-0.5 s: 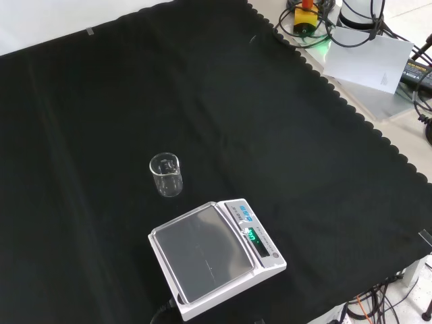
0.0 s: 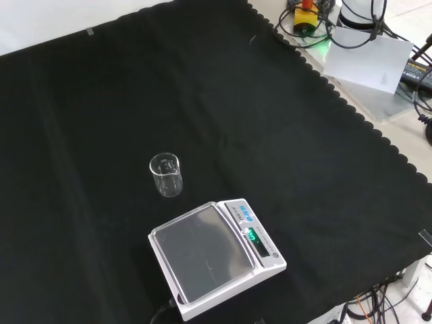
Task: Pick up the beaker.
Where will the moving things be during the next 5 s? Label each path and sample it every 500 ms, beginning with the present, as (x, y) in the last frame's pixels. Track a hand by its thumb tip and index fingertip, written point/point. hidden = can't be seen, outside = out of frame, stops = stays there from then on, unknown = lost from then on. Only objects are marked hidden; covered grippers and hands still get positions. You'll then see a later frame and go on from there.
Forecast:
white five-fingered robot hand: outside outside outside (238, 48)/(176, 35) (226, 84)/(167, 80) (210, 109)/(153, 109) (201, 121)/(145, 121) (198, 136)/(142, 138) (194, 151)/(140, 156) (192, 164)/(138, 172) (194, 173)/(142, 184)

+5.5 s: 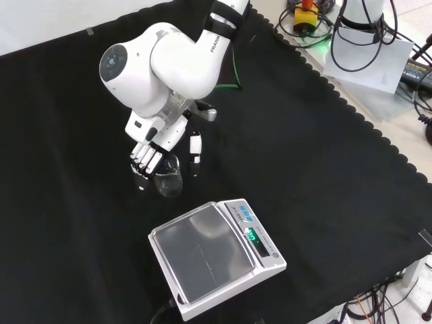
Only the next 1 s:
white five-fingered robot hand: (194, 177)/(144, 190) (187, 178)/(156, 184) (188, 181)/(157, 184)

